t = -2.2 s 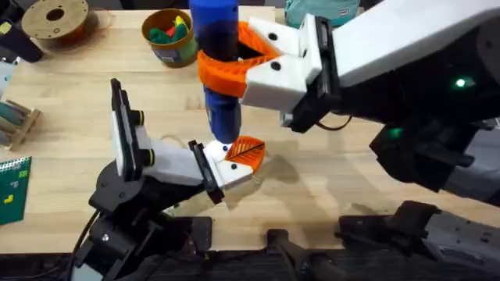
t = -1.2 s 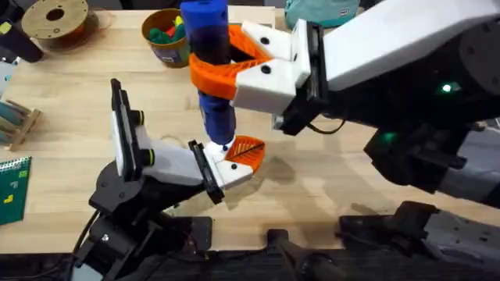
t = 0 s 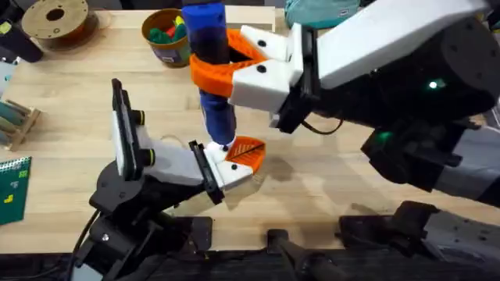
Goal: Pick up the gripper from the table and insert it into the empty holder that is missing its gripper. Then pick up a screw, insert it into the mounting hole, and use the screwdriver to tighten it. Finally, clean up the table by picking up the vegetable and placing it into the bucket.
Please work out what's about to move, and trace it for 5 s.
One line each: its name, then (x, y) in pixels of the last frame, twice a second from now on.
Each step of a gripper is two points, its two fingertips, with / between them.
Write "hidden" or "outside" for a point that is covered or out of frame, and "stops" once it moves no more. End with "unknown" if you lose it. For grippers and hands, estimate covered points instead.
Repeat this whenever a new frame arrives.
blue electric screwdriver: (212, 74) (216, 66) (217, 64) (216, 68) (216, 66) (216, 69) (220, 62) (243, 35) (264, 48) hidden hidden
right gripper: (191, 67)/(201, 41) (194, 52)/(206, 28) (196, 49)/(207, 26) (195, 56)/(206, 32) (196, 53)/(207, 29) (196, 57)/(205, 34) (202, 47)/(213, 27) (233, 12)/(245, 6) (251, 62)/(259, 34) (278, 75)/(283, 54) (305, 88)/(307, 73)

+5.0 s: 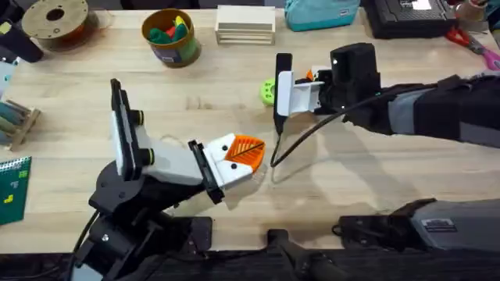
green toy vegetable bundle: hidden hidden hidden (124, 140) (124, 140) (124, 140) (124, 140) (124, 140) (124, 140) (124, 120) (130, 71)
left gripper: (263, 142)/(265, 145) (263, 142)/(265, 145) (256, 131)/(273, 158) (225, 110)/(260, 139) (223, 72)/(245, 95) (201, 69)/(190, 93) (144, 96)/(102, 121) (132, 121)/(84, 143) (146, 128)/(104, 142) (144, 119)/(116, 124) (133, 70)/(127, 72)
right gripper: (305, 88)/(307, 73) (313, 101)/(318, 58) (317, 91)/(340, 42) (319, 81)/(340, 49) (318, 80)/(333, 58) stops

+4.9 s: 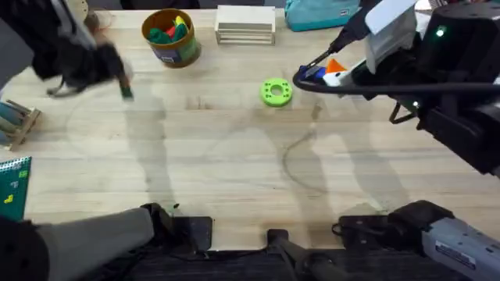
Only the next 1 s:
green toy vegetable bundle: (123, 82) (157, 25) (162, 31)
left gripper: (127, 82)/(120, 84) (159, 22)/(153, 24) (172, 25)/(155, 31)

